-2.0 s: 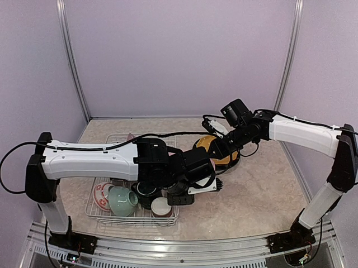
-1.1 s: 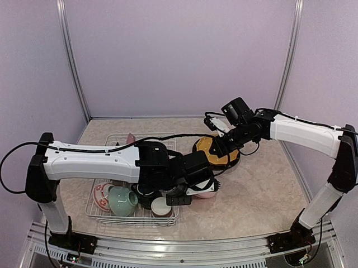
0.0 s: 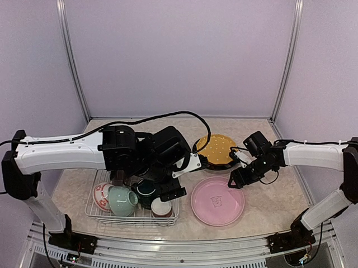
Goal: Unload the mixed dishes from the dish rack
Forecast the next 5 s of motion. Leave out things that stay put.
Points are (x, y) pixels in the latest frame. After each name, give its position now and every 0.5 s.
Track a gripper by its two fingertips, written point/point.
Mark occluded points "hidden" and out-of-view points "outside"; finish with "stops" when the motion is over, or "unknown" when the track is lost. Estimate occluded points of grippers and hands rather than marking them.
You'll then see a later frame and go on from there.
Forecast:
light pink plate: (218, 201) (218, 200) (213, 195) (215, 154) (221, 145) (219, 146) stops
robot's left gripper: (175, 167)/(182, 193) (172, 165)/(181, 192) (168, 163)/(178, 188) (159, 149)/(175, 173) (148, 141)/(166, 160) (145, 140)/(164, 157) (127, 137)/(148, 143) (123, 142)/(143, 140) (120, 137)/(138, 130) (112, 141)/(132, 133) (120, 144)/(138, 138)
robot's right gripper: (229, 185)/(241, 181) (231, 190)/(235, 189) (230, 182)/(231, 182) (235, 144)/(235, 144) (240, 141)/(240, 141) (234, 141)/(240, 142) (234, 131)/(251, 133) (234, 124)/(251, 126) (229, 127)/(247, 128) (226, 137)/(243, 136) (223, 147)/(240, 146)

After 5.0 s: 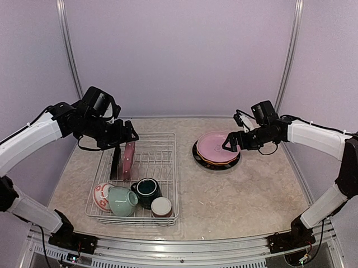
dark pink polka-dot plate: (129, 157) (129, 157) (128, 157) (127, 157) (124, 155) (123, 139) (147, 134) hidden (187, 152) (189, 154) (191, 158)
robot's left gripper: (120, 144)/(138, 138) (123, 149)/(139, 146) (128, 154)/(140, 154) (128, 153)/(133, 153) (124, 147)/(129, 147) (120, 133)/(125, 132) (147, 131)/(151, 135) (178, 160)/(179, 165) (189, 162)/(189, 168) (193, 163)/(193, 168) (193, 165)/(193, 170)
robot's right gripper: (223, 147)/(240, 146) (221, 144)/(238, 144) (221, 145)/(237, 145) (220, 144)/(236, 144) (220, 144)/(236, 144) (219, 142)/(235, 142) (221, 132)/(236, 134) (220, 122)/(232, 125) (211, 135)/(221, 137) (209, 148)/(215, 148) (211, 150)/(212, 150)

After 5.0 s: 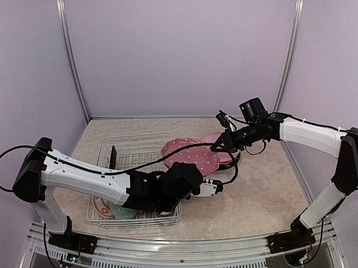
dark pink polka-dot plate: (191, 158) (191, 159) (191, 160) (199, 154) (218, 136) (219, 141) (219, 144) stops
robot's left gripper: (193, 165)/(193, 170) (193, 167)/(192, 171) (193, 169)/(192, 173) (190, 152)/(189, 172) (169, 136)/(178, 164) (131, 124)/(153, 144) (111, 125)/(136, 135) (96, 133)/(119, 132) (96, 152)/(117, 145) (97, 159)/(113, 151) (108, 158)/(118, 153)
robot's right gripper: (211, 150)/(213, 150) (209, 153)/(212, 153) (208, 154)/(208, 154) (216, 148)/(217, 148) (237, 131)/(238, 132) (238, 136)/(239, 137) (237, 137)/(239, 137) (234, 125)/(245, 128) (235, 124)/(250, 127) (236, 127)/(250, 130) (235, 131)/(248, 133)

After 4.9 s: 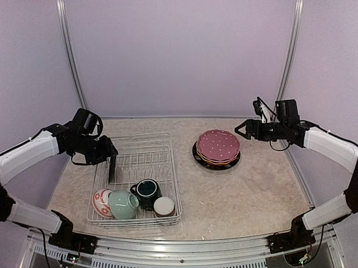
red floral plate: (112, 164) (112, 164) (112, 159) (114, 144) hidden (177, 157) (179, 155) (178, 157) (189, 152) (211, 142) (220, 143)
robot's left gripper: (107, 158)/(117, 153) (114, 157)/(116, 156) (113, 152)/(114, 151) (121, 133)/(123, 133) (154, 146)/(155, 148) (179, 162)/(179, 164) (187, 166)/(187, 168) (188, 168)/(188, 170) (185, 160)/(186, 177) (175, 148)/(183, 175) (149, 136)/(167, 160)
robot's right gripper: (235, 130)/(248, 132) (234, 131)/(247, 134) (229, 130)/(241, 132) (225, 125)/(237, 127) (220, 124)/(232, 127) (209, 135)/(219, 136) (195, 151)/(203, 152) (197, 153)/(197, 153) (201, 147)/(201, 147) (225, 133)/(225, 134) (238, 136)/(239, 136)

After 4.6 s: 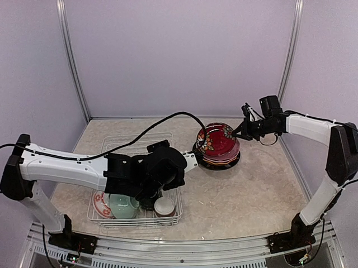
dark green mug: (147, 194) (147, 194) (147, 194) (147, 194) (147, 194) (147, 194) (147, 194) (147, 183) (146, 171) (137, 130) (138, 104)
robot's left gripper: (167, 145)/(178, 171) (144, 135)/(163, 158) (131, 137)/(153, 155) (121, 154)/(140, 169) (131, 176)/(147, 192) (139, 182)/(155, 198) (142, 187)/(156, 202) (142, 185)/(154, 199) (138, 168)/(151, 180) (123, 126)/(137, 122) (131, 111)/(137, 97)
robot's right gripper: (233, 134)/(233, 134) (237, 139)/(237, 140) (234, 139)/(239, 141) (234, 134)/(245, 138) (228, 127)/(242, 130) (230, 122)/(242, 126) (230, 121)/(242, 125) (230, 122)/(242, 125) (230, 121)/(241, 125) (221, 128)/(231, 130) (184, 131)/(190, 127)

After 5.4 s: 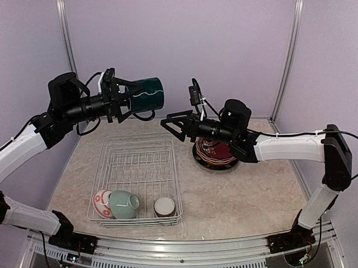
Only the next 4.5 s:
dark green mug: (146, 97) (150, 97) (152, 96) (154, 98) (215, 103) (257, 116) (256, 133) (255, 140) stops
robot's left gripper: (140, 104)/(141, 87) (146, 105)/(144, 87) (149, 104)/(145, 86) (145, 108)/(140, 87) (136, 115)/(137, 96) (131, 120)/(136, 103) (130, 125)/(137, 108) (124, 125)/(136, 111) (121, 133)/(136, 122) (124, 138)/(141, 131)
robot's right gripper: (162, 123)/(167, 118) (155, 114)/(158, 111) (154, 115)/(154, 114) (160, 116)/(161, 115) (215, 108)/(217, 108) (259, 127)/(261, 128) (258, 146)/(260, 146) (257, 149)/(259, 149) (257, 147)/(259, 147) (257, 146)/(260, 146)

